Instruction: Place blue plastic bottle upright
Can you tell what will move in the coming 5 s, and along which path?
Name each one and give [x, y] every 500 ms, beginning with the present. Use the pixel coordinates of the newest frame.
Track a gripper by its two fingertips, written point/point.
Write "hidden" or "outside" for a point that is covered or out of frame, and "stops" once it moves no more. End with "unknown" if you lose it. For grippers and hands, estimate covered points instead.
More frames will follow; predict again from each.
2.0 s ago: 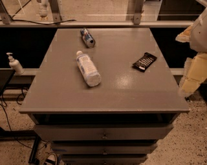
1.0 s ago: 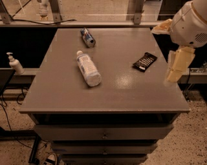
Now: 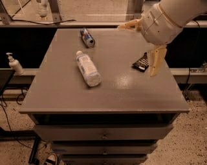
clear plastic water bottle: [89, 69] [89, 69] [89, 69] [89, 69] [89, 69] [89, 69] [89, 69] [89, 69] [89, 69] [85, 68] [79, 63]
robot gripper: [117, 28]/[151, 78] [111, 29]/[148, 75] [94, 31]/[140, 67] [78, 39]/[129, 55] [69, 44]/[118, 49] [68, 52]/[113, 54] [68, 59]/[110, 59] [68, 66]/[106, 63] [69, 73]/[101, 68] [73, 70]/[94, 66] [68, 64]/[87, 61]

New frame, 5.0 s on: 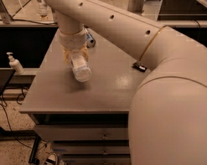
clear plastic water bottle: [79, 63] [73, 56] [73, 54] [86, 59] [99, 65] [88, 52] [77, 38] [72, 35] [71, 35] [73, 36] [74, 37]
robot gripper: [68, 64]/[87, 61] [61, 59]/[81, 55] [61, 56]/[82, 51] [73, 61]/[93, 52] [85, 68]/[100, 57] [74, 53]/[88, 44] [62, 37]/[77, 30] [58, 35]/[73, 28] [57, 36]/[72, 28] [59, 37]/[75, 29] [61, 39]/[80, 30]

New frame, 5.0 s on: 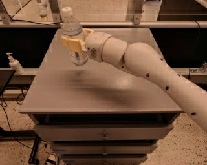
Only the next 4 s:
clear plastic water bottle: [74, 37] [79, 41] [81, 48] [78, 53] [77, 56] [77, 58] stops
robot gripper: [61, 39]/[80, 30] [66, 43]/[83, 33] [68, 49]/[86, 41] [65, 53]/[84, 46] [65, 56]/[83, 48] [63, 58]/[83, 49] [58, 65]/[84, 46] [62, 71]/[97, 45] [71, 76]/[108, 45]

